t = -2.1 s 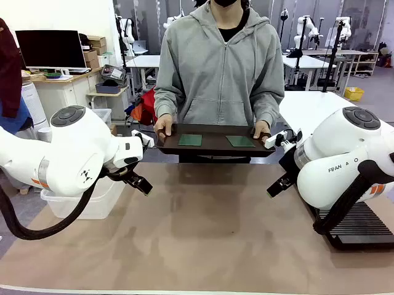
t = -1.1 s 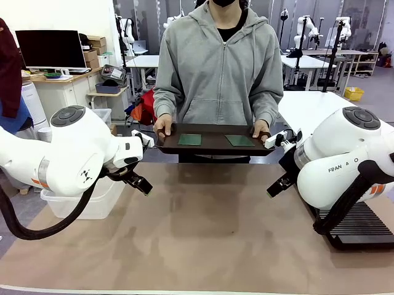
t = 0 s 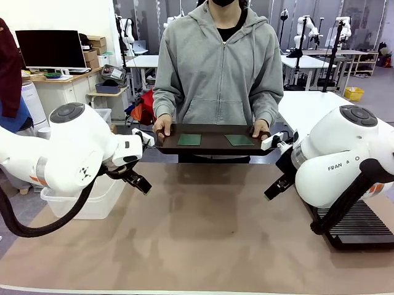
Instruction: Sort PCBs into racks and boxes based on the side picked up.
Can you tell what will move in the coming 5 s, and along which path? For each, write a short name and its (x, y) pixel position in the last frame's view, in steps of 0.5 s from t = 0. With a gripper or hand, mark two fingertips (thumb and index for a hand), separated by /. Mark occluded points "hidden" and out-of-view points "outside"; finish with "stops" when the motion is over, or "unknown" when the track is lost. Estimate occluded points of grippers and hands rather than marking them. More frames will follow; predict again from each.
robot's left gripper: (146, 194)/(128, 181) (122, 171)/(109, 157) (93, 111)/(85, 102) (83, 93)/(71, 84) (84, 97)/(73, 89) (66, 67)/(61, 66) (34, 23)/(39, 27) (8, 11)/(14, 11) (14, 14)/(15, 14) outside outside
robot's right gripper: (286, 185)/(268, 198) (298, 169)/(281, 182) (335, 105)/(323, 114) (361, 73)/(351, 76) (356, 75)/(345, 79) (382, 46)/(376, 46) outside outside outside outside outside

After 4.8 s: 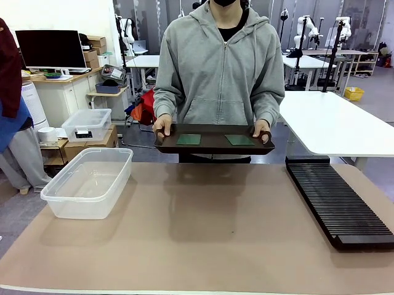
hand on the left: (167, 135)/(162, 141) (167, 135)/(162, 141) (168, 136)/(163, 141) (168, 135)/(162, 141) (167, 135)/(162, 141) (167, 135)/(162, 140) (167, 135)/(162, 141) (168, 135)/(163, 141) (167, 135)/(162, 141) (173, 126)/(155, 124) (202, 131)/(175, 135)

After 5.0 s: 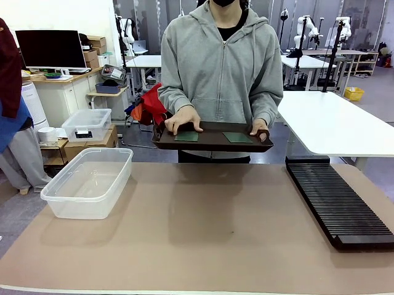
green circuit board: (187, 136) (188, 133) (161, 78) (138, 87) (131, 92) (136, 94) (140, 97) (143, 98) (145, 100) stops
dark brown tray: (212, 136) (212, 138) (215, 146) (217, 141) (217, 139) (215, 139) (214, 138) (213, 139) stops
hand on the left: (202, 131)/(175, 135) (191, 130)/(175, 130) (158, 74)/(152, 81) (137, 83)/(123, 87) (133, 88)/(115, 91) (139, 90)/(120, 93) (145, 92)/(126, 95) (147, 94)/(128, 96) (148, 94)/(130, 98) stops
robot's left gripper: outside outside outside outside outside outside outside (35, 57)/(35, 81) (66, 67)/(61, 94) (68, 66)/(64, 94) (100, 75)/(98, 107)

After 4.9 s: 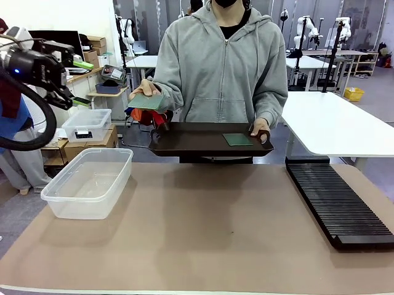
hand on the left: (149, 95)/(130, 99) (150, 96)/(130, 100) (148, 97)/(129, 100) (148, 97)/(129, 100) (147, 96)/(129, 99) (147, 95)/(129, 98) (147, 95)/(130, 97) (147, 91)/(131, 93) stops
robot's left gripper: (94, 72)/(92, 105) (117, 86)/(112, 116) (132, 85)/(129, 116) (136, 81)/(135, 112) (138, 79)/(136, 109) (147, 90)/(145, 112) (147, 95)/(147, 101) (145, 97)/(145, 100) stops

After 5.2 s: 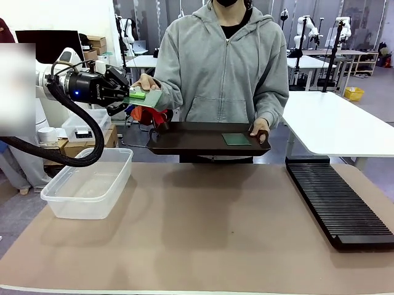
green circuit board: (143, 98) (143, 98) (143, 97) (143, 97) (138, 100) (102, 101) (92, 130) (89, 143) (92, 145) (96, 154) (102, 168)
green circuit board: (236, 139) (235, 139) (232, 132) (236, 130) (239, 133) (242, 135) (243, 135) stops
dark brown tray: (209, 139) (208, 139) (205, 132) (209, 130) (213, 133) (215, 135) (216, 135) stops
hand on the left: (147, 90)/(131, 90) (144, 68)/(131, 88) (151, 121)/(148, 133) (156, 121)/(152, 132) (163, 127)/(158, 132) (166, 130)/(160, 135) (167, 131)/(161, 135) stops
hand on the right: (251, 135)/(262, 141) (250, 135)/(260, 141) (246, 127)/(257, 133) (250, 125)/(261, 131) (255, 130)/(265, 135) (257, 131)/(267, 136) (258, 132)/(268, 138) stops
robot's left gripper: (145, 99)/(145, 100) (145, 99)/(145, 100) (145, 99)/(145, 100) (145, 99)/(145, 100) (139, 102)/(139, 103) (102, 104)/(102, 105) (82, 129)/(82, 129) (94, 152)/(93, 152) (91, 146)/(91, 147) (97, 157)/(96, 158) (102, 171)/(102, 171)

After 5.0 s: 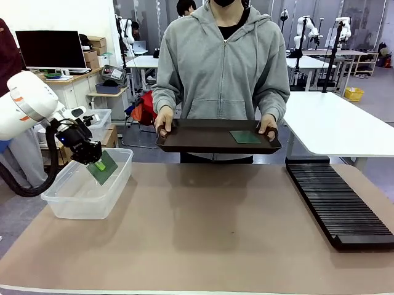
green circuit board: (102, 168) (101, 175) (103, 177) (103, 181) (101, 186) stops
robot's left gripper: (102, 171)/(102, 171) (101, 178)/(101, 178) (105, 179)/(101, 181) (107, 171)/(95, 176) (105, 162)/(90, 167) (105, 164)/(90, 169) (105, 163)/(90, 168) (104, 162)/(89, 167) (101, 154)/(87, 158) (83, 117)/(75, 118) (67, 88)/(64, 87)

